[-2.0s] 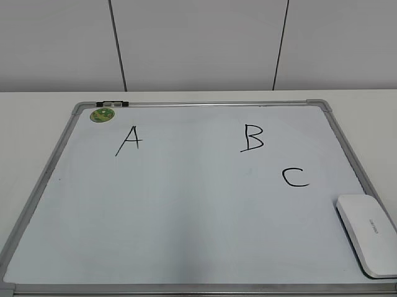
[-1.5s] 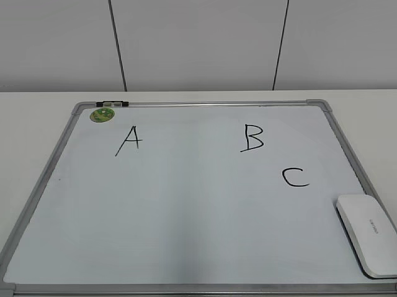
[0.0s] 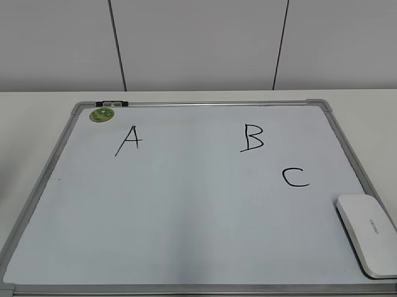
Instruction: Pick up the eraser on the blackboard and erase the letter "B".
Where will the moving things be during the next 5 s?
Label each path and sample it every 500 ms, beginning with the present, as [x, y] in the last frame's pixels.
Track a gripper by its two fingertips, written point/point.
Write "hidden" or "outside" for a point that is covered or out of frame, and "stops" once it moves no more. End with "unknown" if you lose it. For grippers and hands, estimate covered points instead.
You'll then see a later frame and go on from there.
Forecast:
left gripper: outside [17, 157]/[0, 157] [33, 167]/[8, 167] [45, 173]/[25, 174] [47, 179]/[30, 180] [46, 182]/[30, 182] [46, 182]/[35, 182] [45, 181]/[38, 182] stops

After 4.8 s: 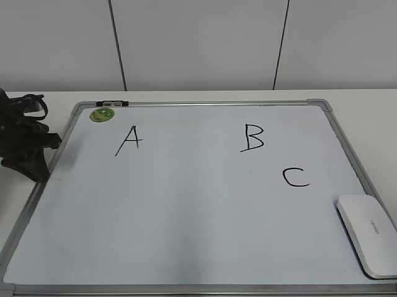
white board eraser: [370, 236] [370, 236] [370, 236] [370, 236] [370, 236] [370, 236] [372, 233] [373, 230] [375, 202] [347, 146] [306, 113]
right gripper: outside outside [396, 228]/[396, 224] [380, 230]/[396, 226] [365, 233]/[396, 228] [349, 236]/[396, 230] [349, 236]/[396, 230] [350, 237]/[396, 229] [354, 211]/[396, 204] [326, 153]/[372, 143] [286, 118]/[328, 106]

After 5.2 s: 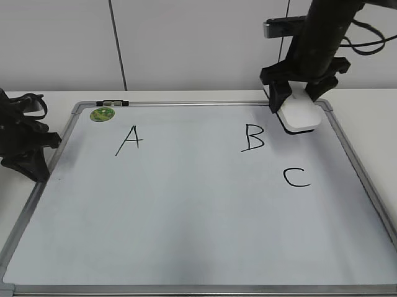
white board eraser: [293, 108] [276, 130] [272, 136] [267, 135] [256, 136] [246, 137] [262, 127] [294, 111] [327, 116] [360, 121] [364, 136]
right gripper: [274, 113]/[313, 101] [259, 135]/[293, 125] [255, 142]/[290, 131] [250, 141]/[284, 129] [240, 143]/[273, 130] [230, 145]/[263, 130] [247, 135]/[280, 121] [278, 119]/[312, 106] [308, 124]/[348, 113] [339, 129]/[384, 119] [343, 142]/[389, 134]

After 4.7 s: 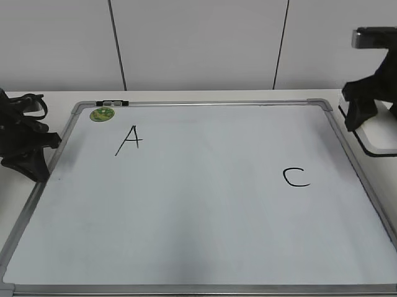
white board eraser: [372, 123] [360, 142] [351, 156] [348, 161] [346, 164] stops
left gripper: [45, 181]/[38, 182] [45, 181]/[38, 182] [45, 181]/[38, 182] [45, 181]/[38, 182] [45, 181]/[38, 182] [45, 164]/[32, 165] [45, 134]/[22, 136] outside outside outside outside
right gripper: [350, 131]/[396, 121] [339, 148]/[384, 141] [331, 161]/[375, 155] [328, 165]/[371, 160] [327, 166]/[368, 163] [335, 133]/[375, 133] [346, 84]/[388, 85] outside outside outside outside

